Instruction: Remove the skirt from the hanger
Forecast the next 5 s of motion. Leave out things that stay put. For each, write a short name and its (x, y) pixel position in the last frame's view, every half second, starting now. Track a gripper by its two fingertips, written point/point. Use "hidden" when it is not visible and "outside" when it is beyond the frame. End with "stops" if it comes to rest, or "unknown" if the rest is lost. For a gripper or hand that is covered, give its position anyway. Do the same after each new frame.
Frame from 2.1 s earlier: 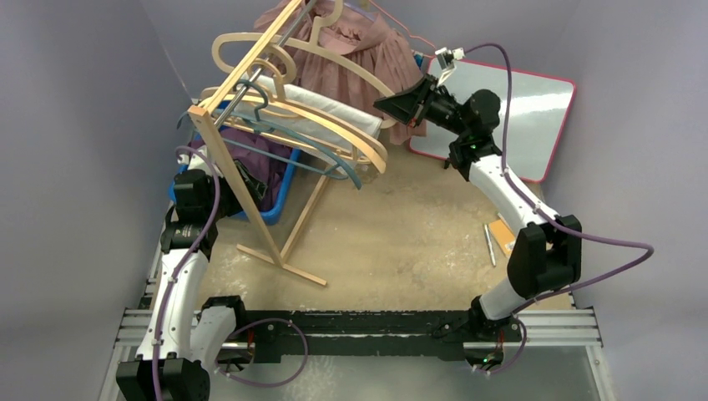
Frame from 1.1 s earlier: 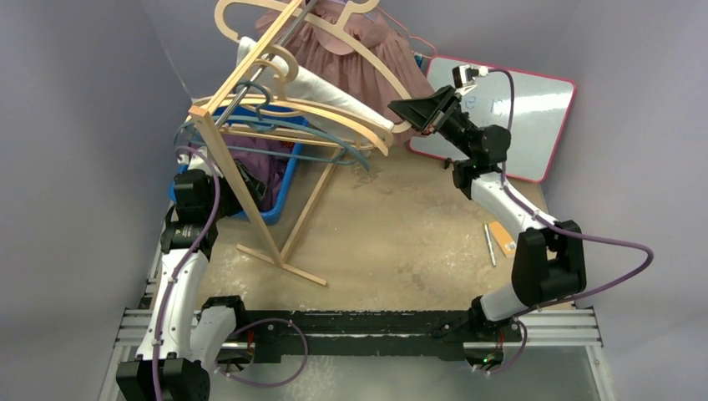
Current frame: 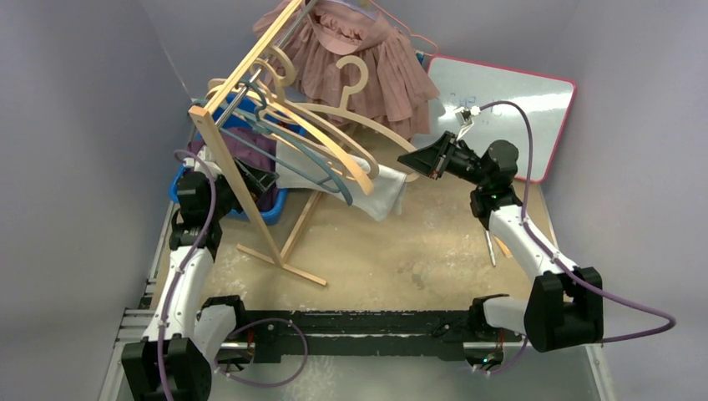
white cloth: (341, 179) (341, 181) (342, 178) (342, 178) (332, 172) (290, 173) (237, 188) (218, 178) (219, 147) (228, 128) (244, 160)
pale wooden hanger: (342, 133) (339, 136) (337, 134) (337, 133) (349, 134) (374, 135) (393, 135) (390, 136) (390, 135) (389, 135) (378, 141)
blue-grey plastic hanger: (275, 147) (278, 153) (273, 158) (271, 159) (268, 160) (268, 161) (269, 160) (271, 160) (273, 159) (270, 159) (267, 161)
light wooden hanger: (290, 130) (292, 132) (294, 135) (292, 141) (289, 143) (288, 144) (289, 143) (291, 142) (292, 141) (292, 141) (283, 146)
robot's left gripper: (260, 189)/(276, 174) (271, 160)/(277, 150) (278, 170)/(281, 164) (284, 171)/(284, 170) (268, 166)/(268, 165) (222, 163)/(223, 162) (171, 162)/(173, 161) (178, 121)/(179, 119) (198, 67)/(199, 65) (203, 39)/(203, 38) (237, 140)/(238, 139)
robot's right gripper: (398, 157)/(398, 157) (398, 160)/(398, 159) (398, 158)/(398, 158) (398, 158)/(398, 158) (406, 152)/(407, 152) (423, 156)/(424, 156) (430, 157)/(431, 157) (429, 159)/(430, 159) (432, 158)/(433, 157) (431, 159)/(432, 159) (427, 166)/(428, 165)

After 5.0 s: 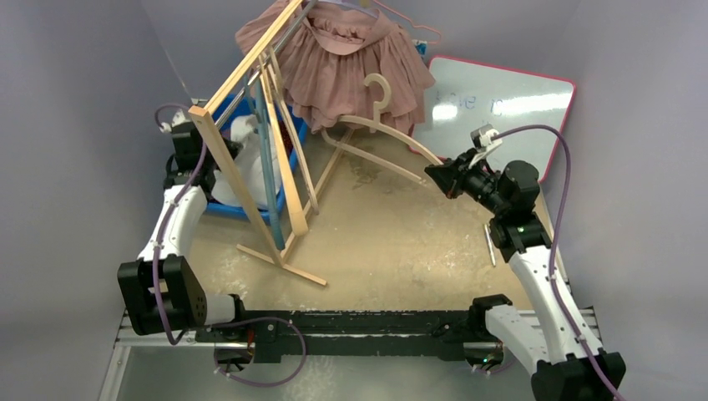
pink ruffled skirt: (340, 61) (354, 64) (352, 65) (352, 65) stops
pale wooden hanger: (377, 142) (367, 170) (367, 146) (356, 91) (336, 66) (309, 64) (300, 63) (300, 71) (283, 88) (281, 113) (293, 112)
blue-grey plastic hanger: (267, 161) (266, 161) (271, 159) (274, 158) (277, 154) (277, 150) (276, 146) (274, 141) (271, 137) (269, 135) (271, 143)
light wooden hanger: (282, 146) (284, 145) (289, 143) (290, 140) (293, 136) (292, 132) (291, 129) (289, 126) (285, 123) (282, 122) (288, 128)
robot's left gripper: (238, 145)/(239, 144) (236, 176)/(251, 162) (216, 174)/(236, 159) (222, 190)/(242, 178) (226, 188)/(250, 177) stops
robot's right gripper: (427, 166)/(428, 166) (422, 189)/(422, 189) (428, 181)/(429, 180) (421, 121)/(421, 121) (410, 103)/(410, 103) (385, 102)/(385, 102) (375, 104)/(375, 104) (373, 108)/(373, 109) (358, 115)/(358, 115) (356, 136)/(357, 134) (388, 142)/(408, 124)

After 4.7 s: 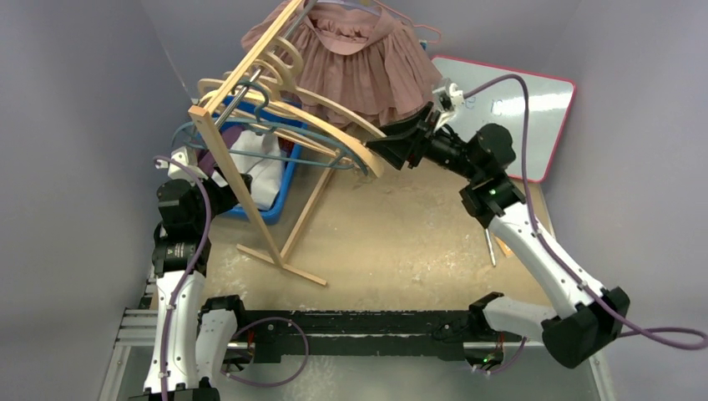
pink ruffled skirt: (348, 60) (350, 60) (350, 61) (351, 62) (344, 65) (334, 70) (328, 77) (329, 86) (324, 85) (317, 81) (301, 82)
lavender hanger: (338, 8) (338, 8) (338, 8) (338, 8) (335, 9) (326, 16) (318, 23) (319, 31) (315, 34) (310, 36) (309, 31)
blue-grey plastic hanger: (269, 136) (272, 149) (270, 158) (266, 161) (268, 161) (272, 157) (274, 150) (274, 145) (270, 141) (266, 137) (267, 132)
light wooden hanger: (287, 124) (290, 132) (290, 139) (286, 144) (286, 144) (289, 141) (290, 136) (291, 132) (289, 127) (287, 122) (284, 120)
robot's right gripper: (367, 141)/(374, 129) (401, 134)/(430, 120) (406, 69)/(443, 55) (389, 40)/(422, 20) (373, 56)/(386, 42) (364, 66)/(365, 64) (356, 83)/(357, 82) (356, 93)/(356, 93) (355, 89)/(369, 80) (347, 78)/(370, 62) (348, 72)/(350, 69)

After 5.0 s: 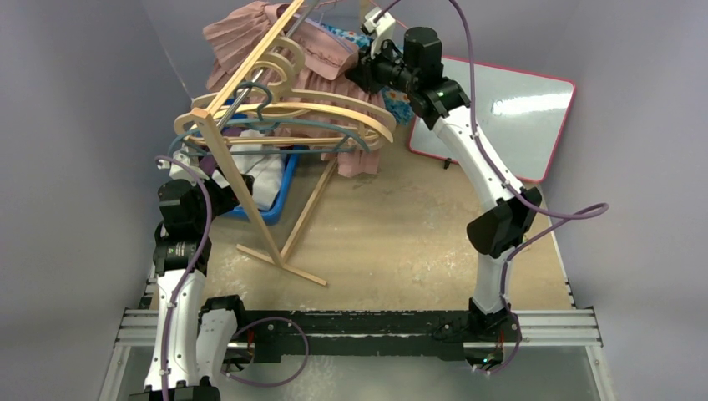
pink ruffled skirt: (300, 82) (283, 80) (303, 74) (337, 98) (350, 178) (349, 206) (348, 211) (350, 217) (352, 226) stops
lavender hanger: (309, 30) (313, 31) (335, 21) (362, 46) (345, 128) (329, 162) (325, 168) (327, 173) (335, 183) stops
pale wooden hanger: (285, 111) (288, 111) (292, 111) (296, 111) (297, 111) (298, 111) (300, 112) (302, 115) stops
blue-grey plastic hanger: (267, 132) (271, 135) (271, 136) (271, 135) (272, 138) (275, 144) (282, 151) (282, 157) stops
light wooden hanger: (283, 120) (284, 120) (284, 120) (288, 122) (290, 126) (293, 129) (297, 132) (298, 135) (298, 140) stops
robot's left gripper: (224, 188)/(251, 177) (224, 188)/(251, 177) (224, 188)/(251, 177) (224, 188)/(251, 177) (250, 186)/(272, 175) (292, 180)/(302, 169) (314, 173)/(321, 166) (309, 166)/(310, 166) (309, 169)/(310, 169) stops
robot's right gripper: (347, 72)/(349, 70) (334, 84)/(335, 82) (345, 82)/(346, 81) (377, 98)/(379, 97) (381, 182)/(383, 181) (364, 201)/(365, 200) (360, 204)/(362, 202) (358, 210)/(360, 209) (352, 199)/(368, 184) (366, 176)/(379, 174) (360, 168)/(367, 170)

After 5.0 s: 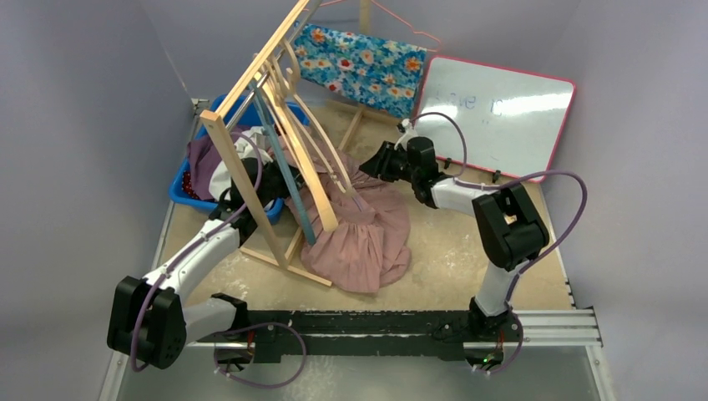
pink ruffled skirt: (352, 227) (352, 232) (352, 237) (351, 242) (349, 245) (344, 244) (342, 243) (340, 238) (338, 229) (335, 215) (336, 217)
lavender hanger: (337, 186) (338, 186) (338, 188) (338, 195) (338, 197) (335, 197) (334, 197) (330, 192) (322, 183) (310, 172) (300, 169)
robot's left gripper: (309, 173)/(309, 172) (304, 168)/(305, 168) (315, 160)/(315, 159) (299, 155)/(300, 154) (300, 159)/(301, 159) (295, 148)/(296, 147) (302, 149)/(303, 148) (300, 142)/(301, 142) (284, 136)/(285, 135) (277, 131)/(278, 130) (289, 144)/(290, 143)
robot's right gripper: (359, 168)/(367, 169) (360, 157)/(360, 157) (360, 170)/(360, 170) (367, 188)/(367, 188) (375, 192)/(375, 192) (368, 194)/(368, 194) (374, 201)/(374, 201) (356, 185)/(357, 185) (356, 199)/(356, 199) (358, 203)/(359, 201) (305, 176)/(309, 172)

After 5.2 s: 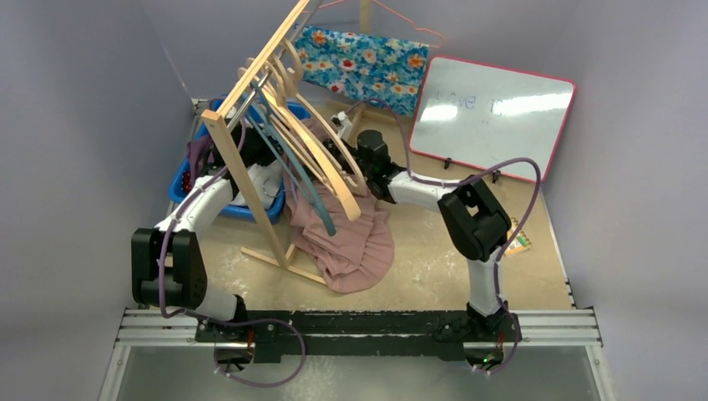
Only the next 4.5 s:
pink ruffled skirt: (336, 220) (336, 222) (338, 220) (356, 207) (369, 195) (372, 191) (358, 187) (334, 181) stops
lavender hanger: (297, 170) (296, 170) (296, 171) (302, 176) (318, 189) (335, 205) (330, 217) (283, 221) (271, 223) (271, 223)
robot's left gripper: (290, 144)/(291, 144) (291, 147)/(291, 146) (290, 148)/(291, 147) (287, 150)/(288, 149) (291, 156)/(292, 156) (285, 160)/(286, 159) (274, 158)/(275, 157) (268, 146)/(269, 145) (274, 152)/(275, 152) (278, 164)/(279, 163)
robot's right gripper: (298, 171)/(301, 170) (282, 174)/(288, 172) (282, 168)/(285, 168) (316, 178)/(317, 178) (331, 199)/(331, 199) (341, 213)/(341, 213) (351, 223)/(351, 223) (351, 214)/(352, 211) (306, 226)/(312, 204) (290, 226)/(295, 201)

